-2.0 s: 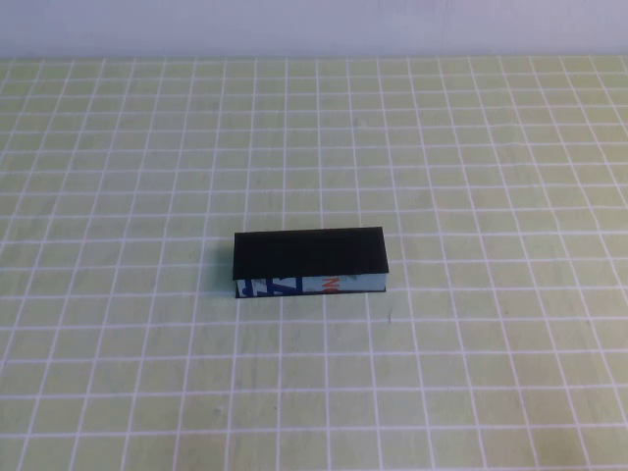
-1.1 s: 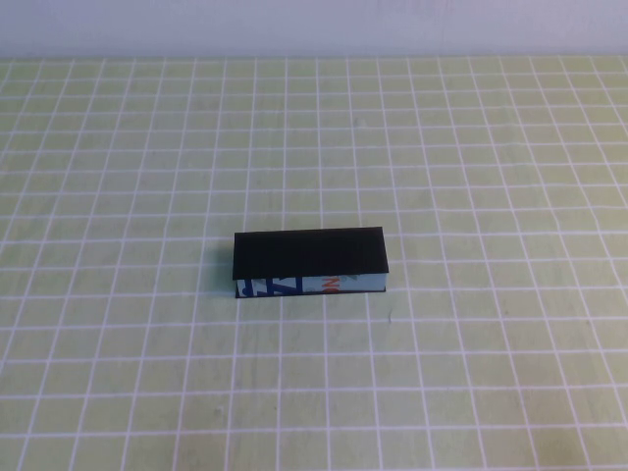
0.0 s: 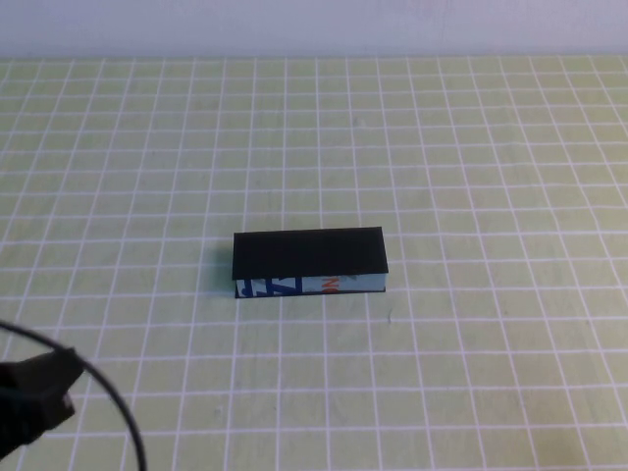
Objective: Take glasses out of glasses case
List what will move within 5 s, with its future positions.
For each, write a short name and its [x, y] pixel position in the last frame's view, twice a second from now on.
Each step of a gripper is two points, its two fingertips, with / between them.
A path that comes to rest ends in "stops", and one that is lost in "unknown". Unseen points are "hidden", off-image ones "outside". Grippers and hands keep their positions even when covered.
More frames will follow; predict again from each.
robot's left gripper: [67, 364]/[67, 364] [151, 218]/[151, 218] [223, 189]/[223, 189] [261, 203]/[261, 203] [267, 203]/[267, 203] [266, 223]/[266, 223] [266, 227]/[266, 227] stops
robot's right gripper: outside outside outside outside outside [563, 285]/[564, 285] [362, 259]/[362, 259] [310, 294]/[316, 267] [312, 291]/[316, 262] [311, 275]/[313, 257] [312, 264]/[312, 261]

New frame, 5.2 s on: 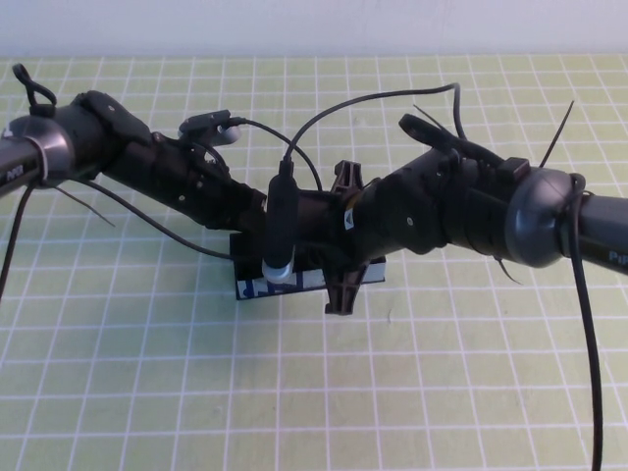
black glasses case with printed sides: [308, 258] [305, 259] [303, 259] [302, 259] [302, 259] [301, 259] [301, 259] [299, 250] [294, 235] stops
black-framed glasses: hidden [307, 265] [306, 265] [305, 265] [305, 265] [304, 265] [304, 265] [302, 261] [299, 254] stops
robot's left gripper: [270, 231]/[270, 231] [222, 139]/[222, 139] [236, 257]/[236, 257] [247, 246]/[247, 246] [245, 246]/[245, 246] [250, 253]/[250, 253] [252, 255]/[252, 255] [255, 259]/[255, 259] [256, 265]/[256, 265] [256, 266]/[256, 266] [254, 257]/[254, 257]
robot's right gripper: [310, 253]/[310, 251] [305, 239]/[306, 238] [301, 230]/[301, 230] [301, 229]/[301, 229] [300, 230]/[300, 229] [295, 213]/[304, 191] [323, 280]/[324, 279] [326, 225]/[326, 225] [321, 182]/[322, 182] [313, 209]/[313, 209] [311, 209]/[311, 209]

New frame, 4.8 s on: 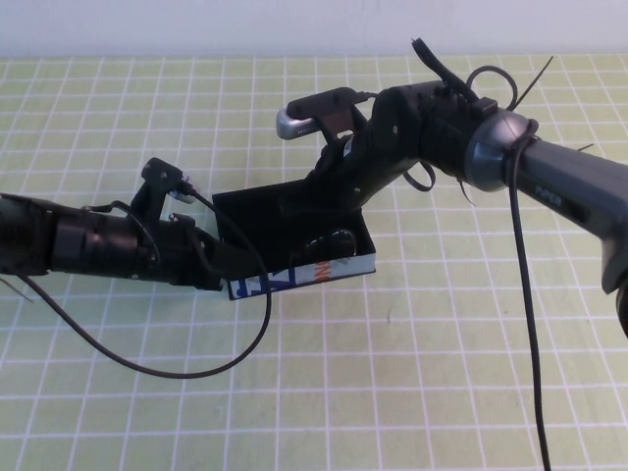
black glasses case with printed sides: [294, 237] [292, 233] [293, 231] [293, 232] [293, 232] [293, 232] [294, 232] [294, 233] [294, 233] [296, 231] [304, 226]
black-framed glasses: [299, 255] [299, 255] [299, 255] [299, 255] [299, 255] [299, 255] [299, 255] [300, 256] [299, 254] [301, 248] [306, 243]
robot's left gripper: [256, 268]/[256, 268] [241, 203]/[241, 203] [239, 204]/[239, 204] [239, 210]/[239, 210] stops
robot's right gripper: [312, 210]/[312, 210] [312, 210]/[312, 210] [301, 253]/[302, 250] [297, 249]/[294, 225] [296, 250]/[292, 226] [298, 254]/[293, 230] [299, 256]/[294, 231] [303, 257]/[297, 234] [304, 259]/[298, 238] [300, 251]/[298, 241] [304, 249]/[304, 246]

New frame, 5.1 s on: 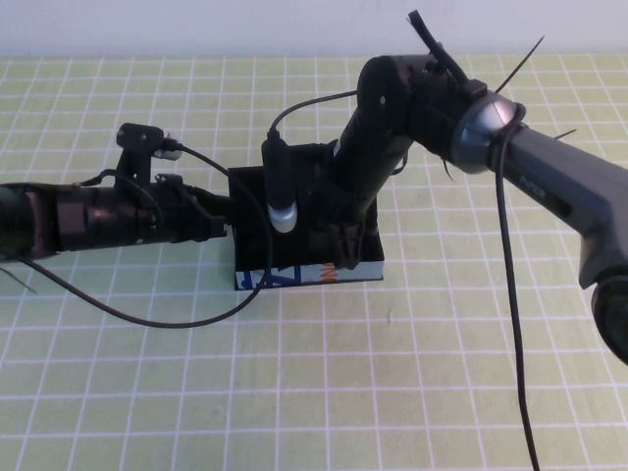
black-framed glasses: [307, 241] [320, 182] [452, 175] [461, 262] [448, 271] stops
robot's left gripper: [245, 209]/[245, 209] [245, 193]/[245, 193] [237, 164]/[237, 164] [235, 161]/[236, 161] [236, 162]/[236, 162] [229, 160]/[229, 160] [199, 107]/[199, 107] [62, 208]/[62, 208] outside outside outside
robot's right gripper: [307, 247]/[307, 245] [317, 180]/[318, 178] [436, 163]/[438, 162] [452, 245]/[454, 245] [438, 263]/[449, 264] [457, 268]/[481, 268] [551, 285]/[553, 285] outside outside outside outside

